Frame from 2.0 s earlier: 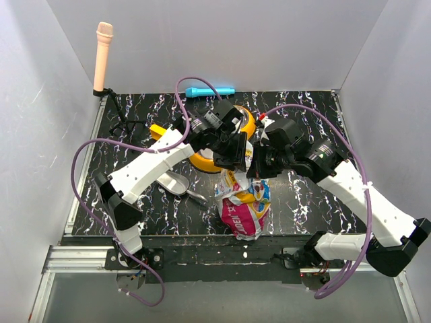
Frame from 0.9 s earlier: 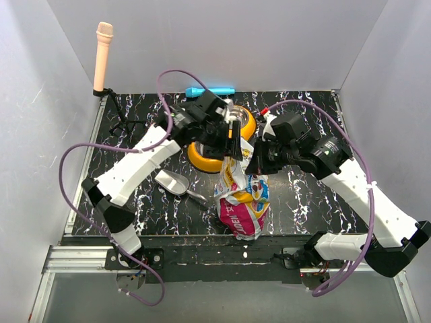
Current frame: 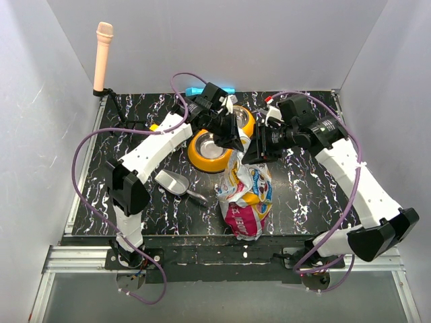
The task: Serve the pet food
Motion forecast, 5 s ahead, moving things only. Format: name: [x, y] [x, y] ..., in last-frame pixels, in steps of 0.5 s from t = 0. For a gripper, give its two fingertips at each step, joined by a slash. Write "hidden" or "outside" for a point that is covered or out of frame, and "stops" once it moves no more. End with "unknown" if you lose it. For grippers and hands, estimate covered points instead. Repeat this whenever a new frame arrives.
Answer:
colorful pet food bag: [245, 192] [250, 186] [254, 180] [248, 187] stops
robot's left gripper: [243, 150]/[244, 149] [263, 141]/[263, 140] [262, 134]/[263, 133] [250, 140]/[251, 139] [245, 127]/[260, 125] [239, 140]/[252, 136] [257, 148]/[258, 147] [264, 146]/[265, 145] stops
robot's right gripper: [242, 161]/[248, 162] [255, 160]/[263, 164] [252, 159]/[254, 159] [235, 167]/[235, 167] [247, 170]/[247, 170] [249, 170]/[249, 170] [257, 156]/[262, 157] [263, 158]/[263, 158] [260, 163]/[262, 163] [252, 166]/[253, 166] [265, 160]/[266, 161]

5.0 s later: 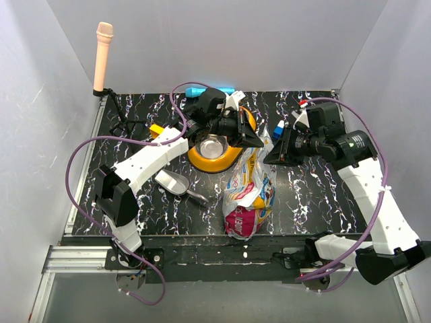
robot's left gripper: [264, 146]/[265, 145] [263, 146]/[264, 145] [263, 146]/[264, 145] [263, 146]/[264, 146] [264, 147]/[265, 146] [262, 147]/[263, 147] [247, 146]/[260, 144] [253, 159]/[254, 159] [264, 152]/[265, 152] [260, 151]/[261, 151] [259, 151]/[261, 151]
robot's right gripper: [265, 160]/[266, 161] [258, 156]/[261, 157] [257, 158]/[258, 158] [255, 159]/[255, 159] [253, 161]/[254, 162] [257, 164]/[257, 164] [254, 168]/[254, 168] [252, 166]/[258, 168] [254, 162]/[255, 162] [251, 160]/[251, 160] [250, 161]/[250, 161]

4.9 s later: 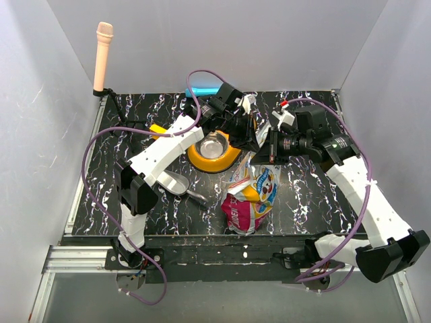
robot's left gripper: [259, 151]/[261, 151] [259, 151]/[260, 150] [259, 151]/[260, 151] [259, 151]/[260, 151] [259, 151]/[260, 151] [238, 140]/[251, 140] [236, 166]/[246, 165] [239, 167]/[250, 166] [239, 167]/[246, 167] [238, 166]/[246, 166] [232, 166]/[245, 166]

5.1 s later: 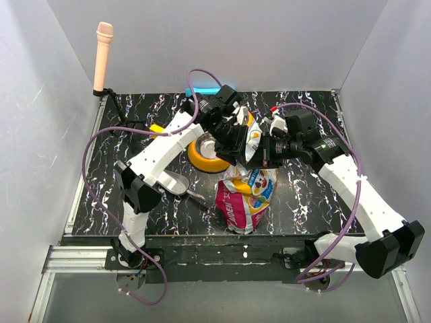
colorful pet food bag: [246, 188] [246, 188] [236, 184] [234, 184] [231, 186] [230, 183] [231, 180] [239, 180] [244, 180] stops
robot's left gripper: [236, 164]/[244, 164] [245, 161]/[246, 162] [225, 162]/[227, 163] [233, 168]/[234, 169] [242, 171]/[243, 171] [188, 141]/[214, 137] [217, 147]/[218, 146] [231, 131]/[232, 130] [254, 136]/[255, 135] stops
robot's right gripper: [246, 166]/[246, 166] [248, 166]/[248, 166] [248, 163]/[248, 163] [248, 164]/[248, 164] [244, 169]/[246, 169] [241, 169]/[245, 170] [246, 172]/[253, 173] [240, 159]/[247, 159] [248, 148]/[255, 150] [247, 150]/[249, 151] [248, 156]/[252, 157]

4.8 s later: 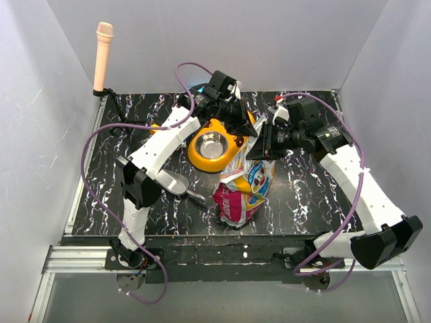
robot's left gripper: [256, 135]/[257, 134] [256, 135]/[258, 134] [255, 135]/[256, 135] [254, 135]/[255, 135] [255, 136]/[256, 136] [256, 136]/[257, 135] [241, 132]/[252, 130] [226, 159]/[242, 158] [230, 157]/[247, 155] [232, 160]/[235, 160] [222, 146]/[243, 142]
robot's right gripper: [247, 156]/[249, 157] [251, 154]/[253, 155] [248, 157]/[248, 157] [240, 156]/[240, 156] [243, 158]/[243, 158] [253, 159]/[253, 159] [252, 159]/[252, 159] [247, 158]/[247, 158] stops

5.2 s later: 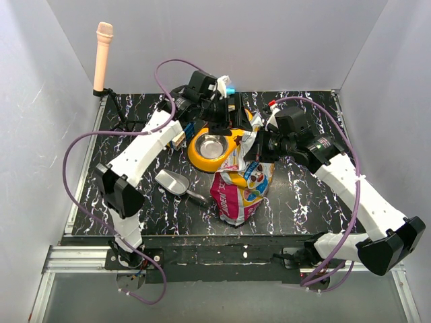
robot's left gripper: [232, 135]/[252, 130] [252, 142]/[253, 142] [254, 142]/[255, 141] [256, 143]/[257, 142] [258, 144]/[259, 143] [257, 144]/[258, 143] [260, 143]/[262, 143] stops
robot's right gripper: [245, 158]/[245, 158] [243, 160]/[243, 160] [243, 160]/[244, 160] [236, 158]/[236, 158] [242, 162]/[244, 162] [243, 164]/[245, 164] [260, 168]/[260, 168] [263, 167]/[263, 167] [255, 164]/[256, 164] [254, 159]/[258, 158] [249, 158]/[253, 157]

